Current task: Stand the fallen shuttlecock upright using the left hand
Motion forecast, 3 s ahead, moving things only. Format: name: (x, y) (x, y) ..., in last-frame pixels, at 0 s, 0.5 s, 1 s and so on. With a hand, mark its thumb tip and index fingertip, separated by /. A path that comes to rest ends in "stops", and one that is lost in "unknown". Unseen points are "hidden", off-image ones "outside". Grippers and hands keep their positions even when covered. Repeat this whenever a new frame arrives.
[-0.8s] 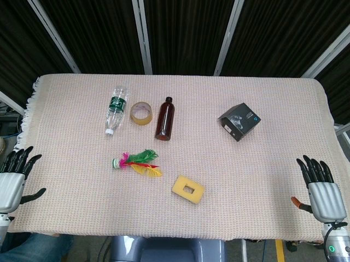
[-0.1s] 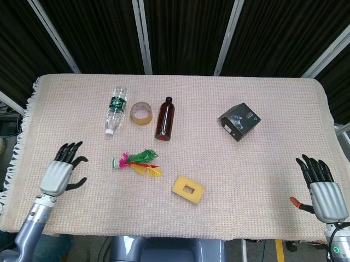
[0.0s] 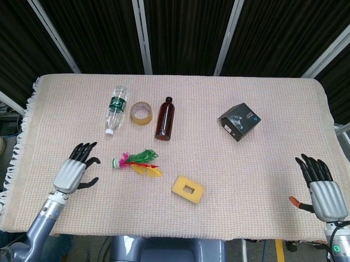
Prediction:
colorful feather shuttlecock: (137, 163) (137, 163) (137, 163) (136, 163) (125, 161) (102, 159) (102, 159)
left robot hand: (98, 179)/(100, 163) (125, 175)/(128, 162) (147, 171)/(151, 162) (149, 167)/(151, 162) (129, 165)/(129, 161) (82, 171)/(80, 161) (54, 189)/(44, 153)
right robot hand: (290, 197)/(296, 158) (296, 200)/(304, 160) (301, 204)/(310, 163) (300, 207)/(308, 166) (298, 209)/(305, 168) (298, 208)/(305, 167) (294, 208)/(300, 168)

